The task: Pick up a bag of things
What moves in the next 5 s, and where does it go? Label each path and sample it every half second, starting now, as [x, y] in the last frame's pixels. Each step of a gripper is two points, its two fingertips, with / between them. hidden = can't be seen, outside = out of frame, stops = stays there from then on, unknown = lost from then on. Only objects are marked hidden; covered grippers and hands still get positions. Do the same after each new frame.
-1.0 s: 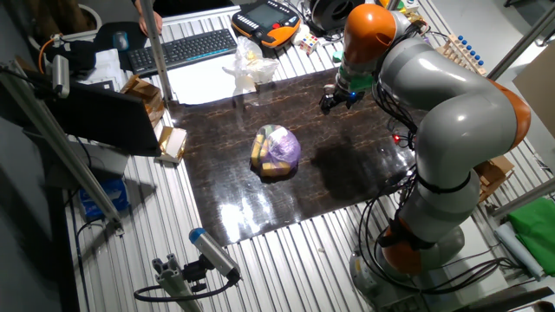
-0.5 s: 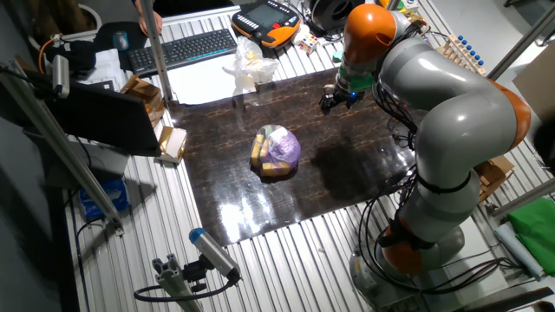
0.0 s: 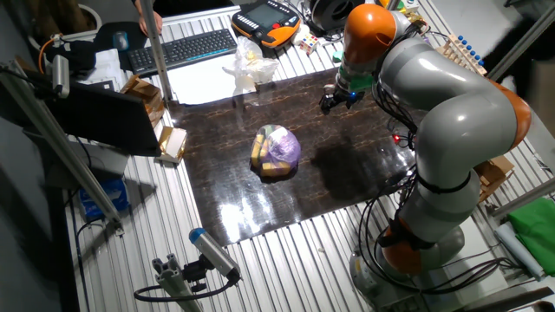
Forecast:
gripper: [325, 113]/[347, 107] [327, 114]/[344, 108] [333, 114]/[339, 111] [336, 113]/[336, 113] [336, 113]/[336, 113] [335, 113]/[335, 113] [319, 117]/[325, 117] [299, 123]/[316, 124] [283, 131]/[306, 136] [269, 139]/[291, 144] [264, 142]/[284, 145]

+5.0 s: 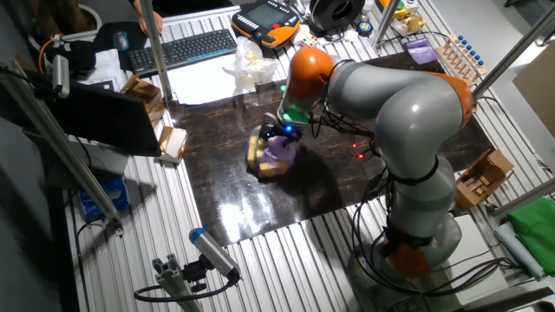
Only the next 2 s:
plastic bag of items: [271, 152] [271, 152] [271, 151] [277, 144] [289, 133]
gripper: [264, 142]/[284, 145] [269, 144]/[279, 144] [275, 139]/[275, 139] [279, 133]/[280, 133] [294, 119]/[294, 119]

